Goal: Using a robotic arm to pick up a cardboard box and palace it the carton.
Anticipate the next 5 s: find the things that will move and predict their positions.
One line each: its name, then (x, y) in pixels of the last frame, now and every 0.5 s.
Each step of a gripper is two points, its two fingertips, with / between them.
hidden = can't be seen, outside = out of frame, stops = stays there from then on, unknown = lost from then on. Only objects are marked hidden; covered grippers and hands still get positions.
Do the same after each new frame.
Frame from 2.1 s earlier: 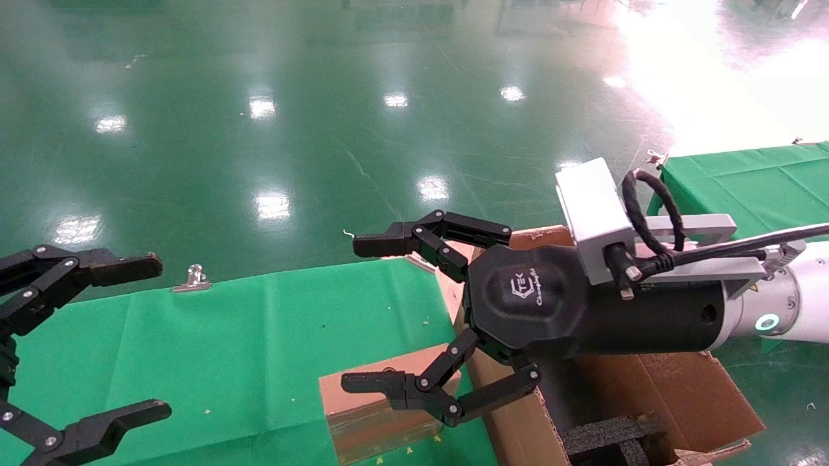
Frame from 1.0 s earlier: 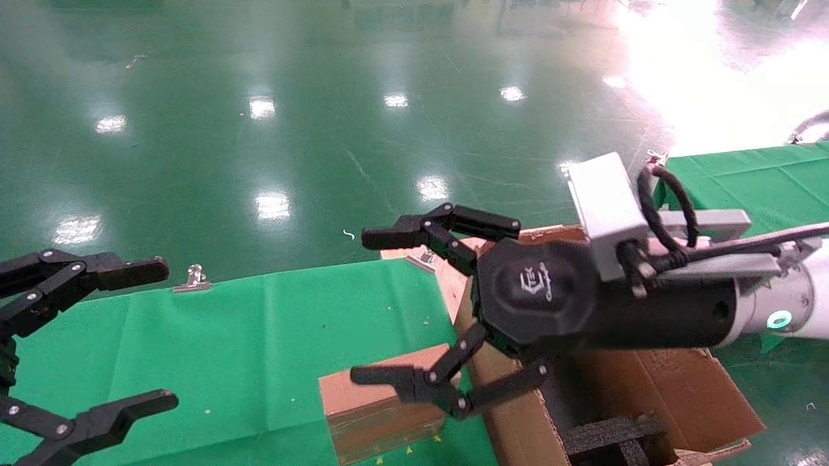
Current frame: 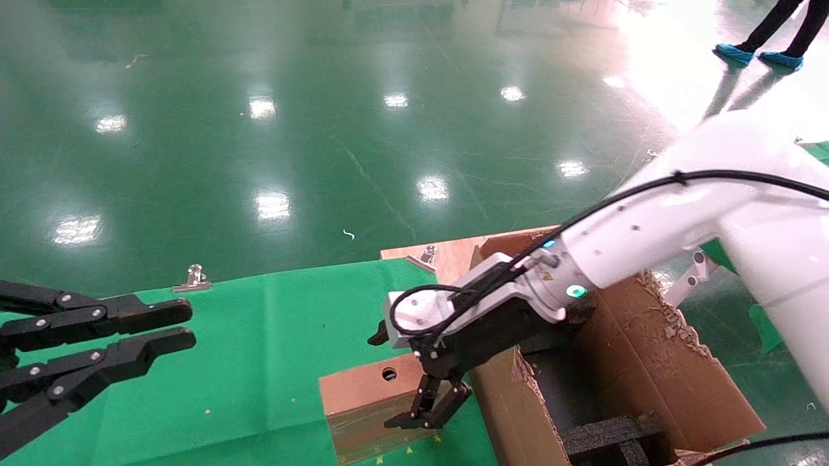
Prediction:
small cardboard box: (389, 403) (389, 403) (389, 403) (385, 392) (380, 373) (374, 355) (361, 239) (465, 208) (575, 241) (637, 272) (637, 282)
robot's left gripper: (69, 405)/(66, 362) (71, 387)/(70, 377) (71, 390)/(70, 375) (66, 415)/(62, 354) (47, 453)/(41, 333) outside/(29, 326) stops
robot's right gripper: (372, 427)/(359, 360) (386, 418)/(365, 361) (392, 416)/(367, 362) (389, 415)/(367, 366) (381, 408)/(368, 378) (366, 358)/(359, 339) (351, 238)/(343, 216) (427, 206)/(420, 185) (572, 226)/(569, 206) (618, 262)/(621, 247) (631, 275)/(640, 266)

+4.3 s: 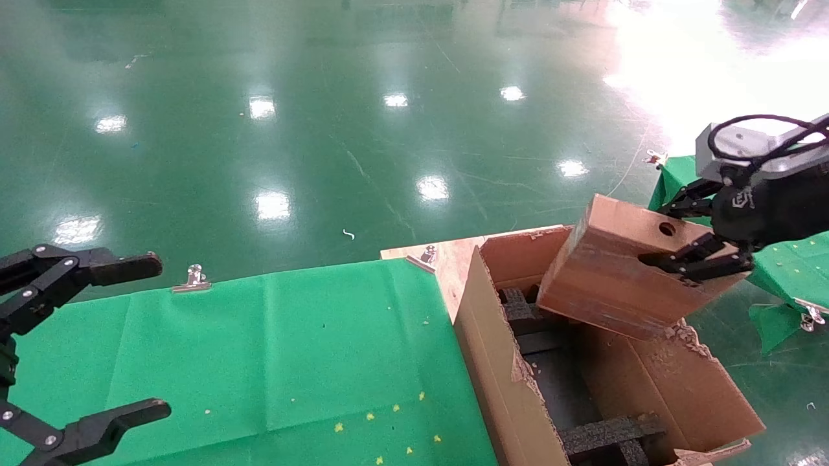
small cardboard box: (637, 268) (637, 278) (637, 288) (642, 297) (650, 304) (653, 316) (655, 332) (646, 341) (636, 349) (633, 347) (635, 342)
robot's right gripper: (609, 250)/(609, 233) (627, 272)/(635, 261) (628, 277)/(637, 268) (626, 280)/(636, 272) (633, 284)/(645, 278) (636, 295)/(649, 289) (636, 310)/(649, 305) (629, 323)/(641, 318) (615, 329)/(625, 325) (605, 335)/(614, 330) (611, 313)/(620, 309)

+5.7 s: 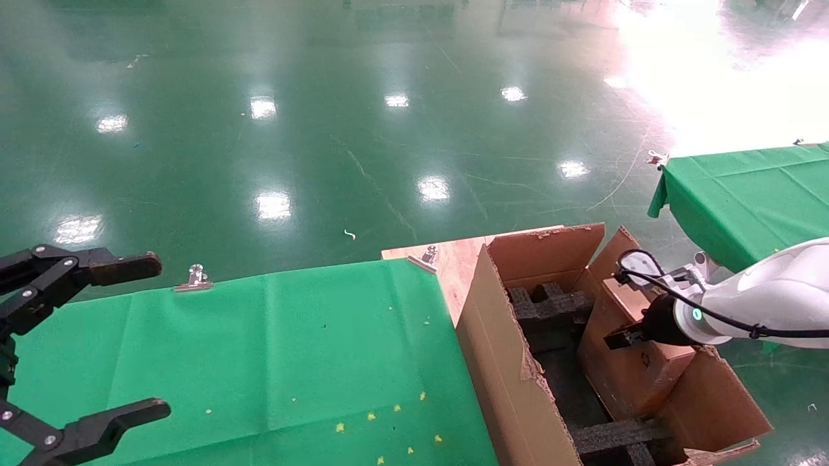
small cardboard box: (633, 348) (627, 359) (623, 366) (625, 372) (624, 373) (617, 372) (607, 378) (597, 383) stops
robot's right gripper: (609, 327)/(617, 323) (600, 343)/(608, 339) (597, 357)/(605, 353) (599, 371)/(607, 367) (599, 374)/(607, 369) (592, 364)/(608, 355) (581, 338)/(611, 323) (530, 261)/(567, 244) (477, 218)/(516, 208) (444, 232)/(482, 219) (389, 266)/(424, 240)

